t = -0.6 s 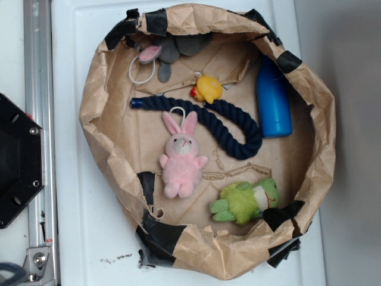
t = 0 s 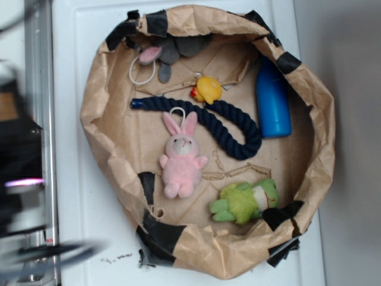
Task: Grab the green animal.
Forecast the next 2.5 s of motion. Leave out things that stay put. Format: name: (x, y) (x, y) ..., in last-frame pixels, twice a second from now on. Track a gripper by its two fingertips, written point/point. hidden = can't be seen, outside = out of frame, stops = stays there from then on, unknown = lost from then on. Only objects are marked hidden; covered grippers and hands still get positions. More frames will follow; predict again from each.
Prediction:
green plush frog: (245, 201) (245, 201) (245, 201) (241, 202) (224, 206) (201, 150)
black robot gripper: (21, 173)/(23, 229) (182, 160)/(189, 215) (229, 170)/(237, 216) (240, 185)/(247, 220) (224, 195)/(229, 217) (199, 141)/(205, 164)

